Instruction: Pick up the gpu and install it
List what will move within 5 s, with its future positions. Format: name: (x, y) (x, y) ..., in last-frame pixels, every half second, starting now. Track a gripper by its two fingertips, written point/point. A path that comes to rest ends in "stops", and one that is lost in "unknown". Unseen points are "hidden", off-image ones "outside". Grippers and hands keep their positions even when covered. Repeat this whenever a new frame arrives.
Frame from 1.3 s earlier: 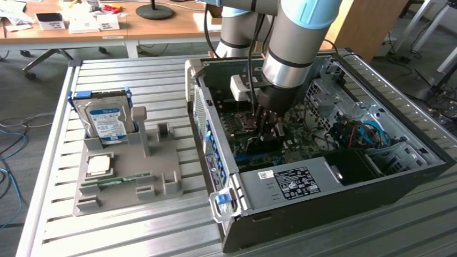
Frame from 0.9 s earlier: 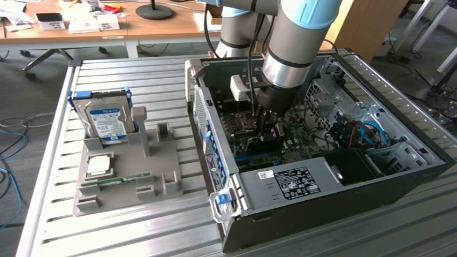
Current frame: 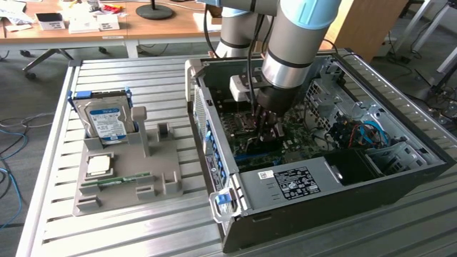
gripper: (257, 138)/(259, 143) (256, 138)/(259, 144) (256, 139)/(258, 144) (256, 139)/(258, 144) (256, 139)/(258, 144) (256, 139)/(258, 144) (255, 137)/(259, 146) (254, 133)/(261, 149) (253, 130)/(262, 151) stops

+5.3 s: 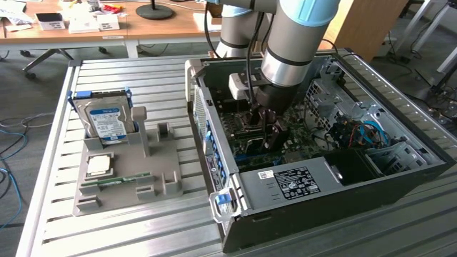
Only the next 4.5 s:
gripper: (253, 126)/(264, 150) (254, 125)/(264, 149) (254, 125)/(264, 149) (255, 120)/(266, 144) (255, 118)/(266, 142) (256, 116)/(267, 140) (256, 116)/(267, 140) (256, 115)/(267, 139) (257, 112)/(268, 136) (258, 109)/(269, 134)

